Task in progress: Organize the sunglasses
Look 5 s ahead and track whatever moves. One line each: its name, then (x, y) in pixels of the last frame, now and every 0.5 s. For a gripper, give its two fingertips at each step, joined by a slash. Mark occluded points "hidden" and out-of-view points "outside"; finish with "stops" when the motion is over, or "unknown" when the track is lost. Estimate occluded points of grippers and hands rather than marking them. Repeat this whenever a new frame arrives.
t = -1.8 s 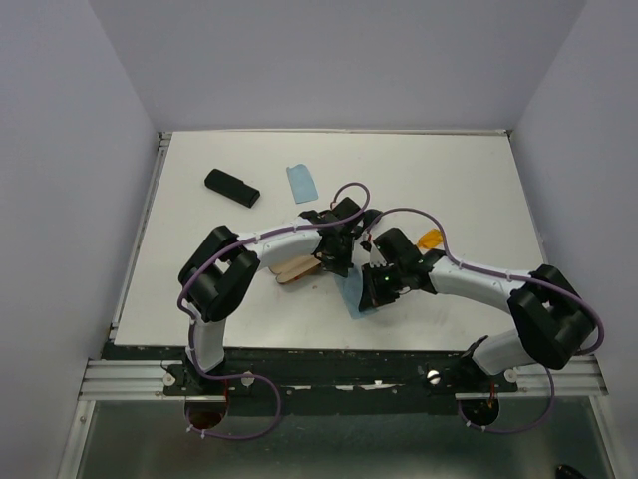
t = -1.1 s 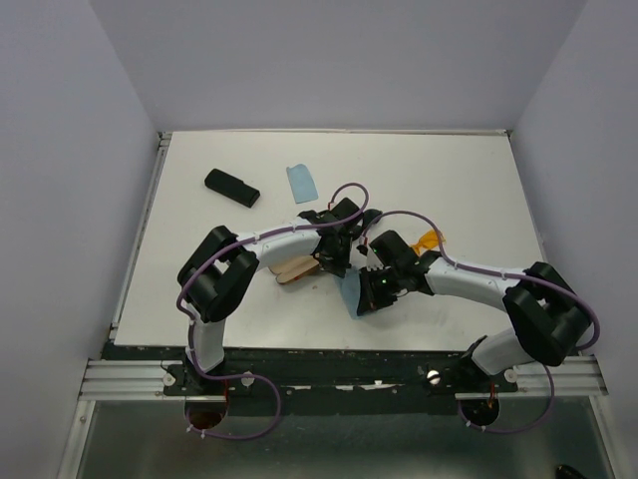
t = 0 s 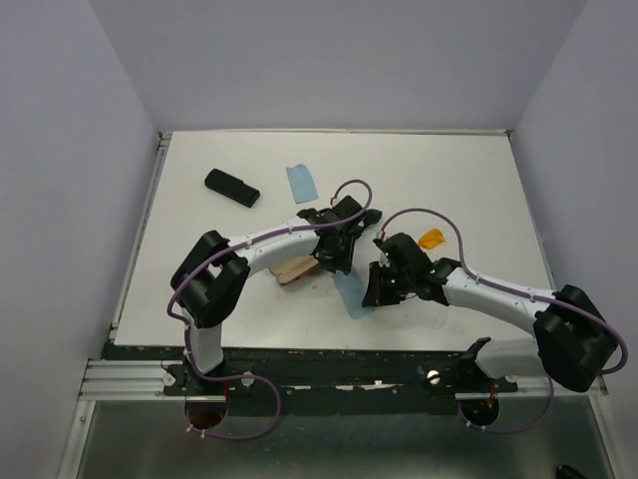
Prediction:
light blue cleaning cloth: (354, 292) (354, 293) (356, 294) (360, 292) (360, 291) (359, 291) (358, 289) (358, 287) (368, 281) stops
robot's left gripper: (336, 271)/(347, 272) (354, 274)/(357, 274) (352, 272)/(354, 272) (347, 275)/(350, 275) (335, 271)/(356, 270) (322, 269)/(352, 269) (300, 272)/(331, 269) (296, 270)/(327, 266) (326, 268)/(349, 268) (342, 273)/(356, 274) (350, 276)/(356, 276)
robot's right gripper: (363, 304)/(366, 304) (365, 303)/(368, 303) (370, 301)/(374, 301) (382, 287)/(391, 287) (389, 279)/(405, 282) (384, 297)/(396, 301) (377, 293)/(383, 297) (382, 288)/(382, 288) (392, 276)/(392, 276) stops

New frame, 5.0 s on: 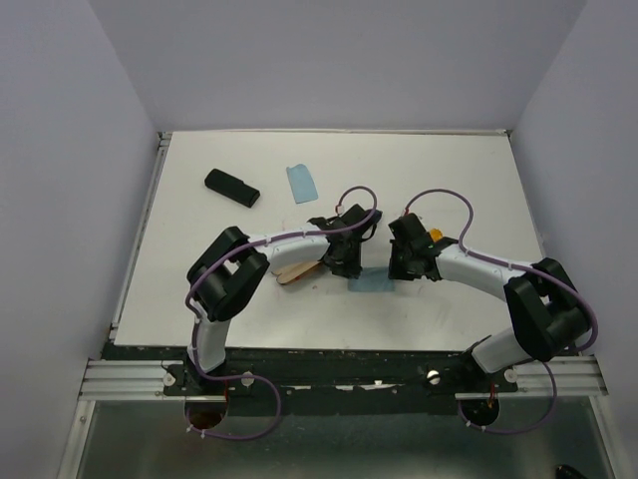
light blue cleaning cloth: (372, 279) (371, 279) (355, 265) (321, 249) (302, 249) (300, 252) stops
robot's left gripper: (349, 276)/(356, 276) (353, 277)/(353, 277) (349, 261)/(349, 261) (304, 250)/(304, 250) (284, 254)/(284, 254) (281, 259)/(281, 259) (278, 261)/(278, 261) (275, 261)/(277, 260) (271, 261)/(279, 257) (282, 256)/(282, 256) (283, 260)/(283, 260)
robot's right gripper: (392, 276)/(392, 276) (390, 277)/(390, 277) (376, 266)/(376, 266) (330, 236)/(330, 236) (314, 237)/(314, 237) (312, 241)/(312, 241) (311, 243)/(311, 243) (311, 243)/(314, 242) (313, 244)/(319, 243) (313, 245)/(316, 245) (302, 249)/(305, 248)

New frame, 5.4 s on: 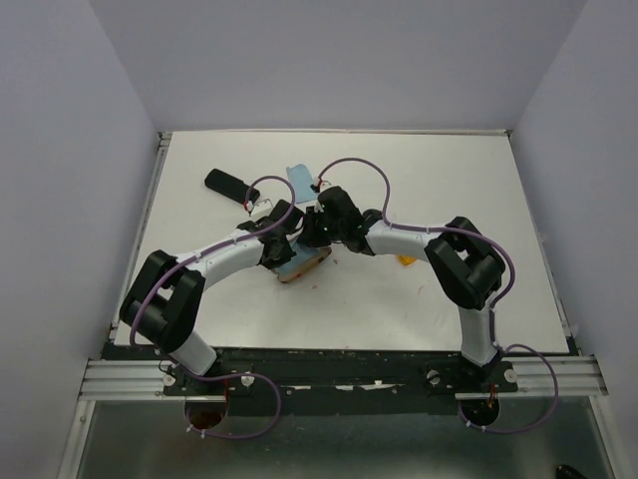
robot's left gripper: (281, 259)/(281, 259) (282, 254)/(282, 254) (281, 255)/(281, 255) (274, 256)/(274, 256) (271, 257)/(271, 257) (255, 262)/(281, 248) (242, 253)/(270, 239) (269, 241)/(296, 229) (275, 266)/(301, 254) (288, 272)/(314, 261) (293, 275)/(319, 265)
robot's right gripper: (299, 241)/(301, 240) (302, 241)/(305, 241) (302, 248)/(306, 247) (293, 249)/(296, 248) (289, 239)/(293, 238) (304, 223)/(314, 221) (386, 214)/(417, 228) (413, 233)/(438, 249) (415, 238)/(435, 250) (417, 241)/(431, 249) (423, 243)/(425, 244)

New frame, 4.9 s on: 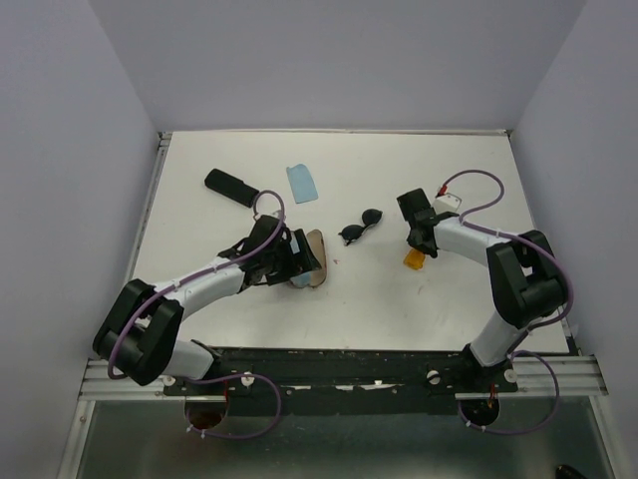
plaid glasses case: (306, 259) (307, 259) (305, 259) (303, 259) (300, 259) (298, 259) (297, 259) (296, 259) (294, 259) (294, 259) (287, 262)
orange sunglasses: (421, 246) (401, 227) (334, 234) (311, 245) (303, 254) (296, 262) (294, 262) (292, 262) (290, 262) (290, 261) (284, 264)
robot's left gripper: (294, 275)/(320, 266) (279, 268)/(304, 256) (277, 271)/(290, 264) (277, 275)/(286, 270) (276, 277)/(285, 272) stops
robot's right gripper: (423, 244)/(426, 245) (409, 225)/(411, 226) (327, 234)/(329, 234) (295, 242)/(298, 242) (293, 254)/(296, 253) (291, 258)/(293, 257) (289, 259)/(293, 258) (282, 252)/(294, 249) (313, 237)/(323, 236) (301, 243)/(308, 243) (294, 246)/(296, 246)

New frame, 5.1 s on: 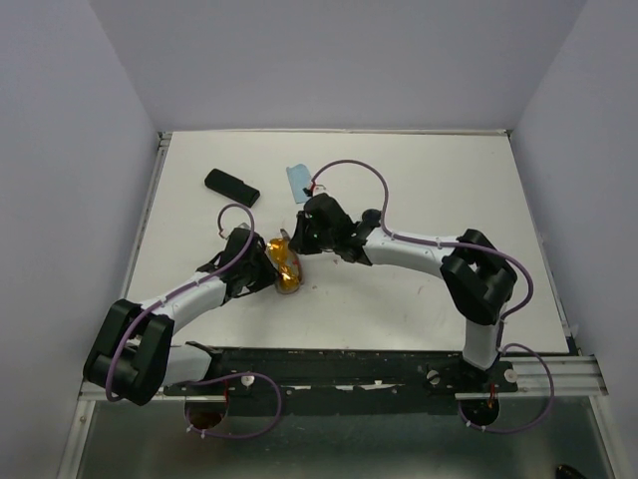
plaid glasses case: (285, 262) (279, 268) (275, 273) (282, 268) stops
robot's left gripper: (275, 279)/(281, 275) (270, 282)/(276, 278) (248, 292)/(258, 284) (238, 294)/(260, 274) (227, 255)/(251, 234) (214, 190)/(232, 165) (223, 183)/(234, 158) (230, 188)/(240, 165) (260, 203)/(274, 183) (240, 174)/(256, 149) (236, 175)/(244, 149)
robot's right gripper: (290, 248)/(291, 247) (273, 264)/(273, 264) (265, 271)/(265, 271) (263, 271)/(275, 268) (299, 220)/(331, 217) (340, 222)/(371, 222) (355, 215)/(387, 217) (359, 212)/(392, 214) (366, 210)/(399, 213) (371, 209)/(404, 212) (374, 208)/(407, 211)

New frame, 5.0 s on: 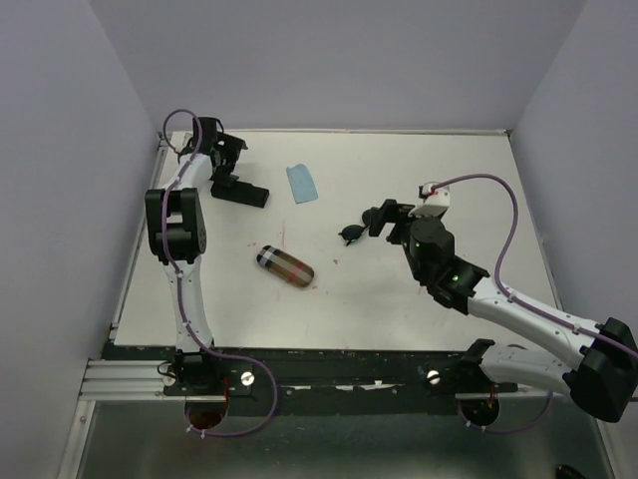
black glasses case: (240, 194) (250, 221) (253, 233) (253, 233) (253, 232) (267, 218) (293, 227) (314, 239) (319, 242) (318, 244) (316, 247)
robot's left gripper: (237, 176)/(244, 150) (264, 214)/(274, 187) (244, 211)/(261, 184) (209, 282)/(224, 253) (205, 285)/(220, 256) (215, 275)/(232, 249) (259, 247)/(278, 232) (276, 246)/(301, 227) (277, 246)/(302, 226) (284, 243)/(308, 223) (284, 242)/(309, 222)
robot's right gripper: (374, 208)/(407, 211) (369, 209)/(402, 211) (310, 233)/(336, 217) (255, 246)/(269, 221) (253, 243)/(260, 228) (266, 235)/(275, 219) (312, 254)/(325, 237) (315, 251)/(328, 235) (314, 253)/(327, 238) (314, 256)/(327, 241) (310, 259)/(323, 244)

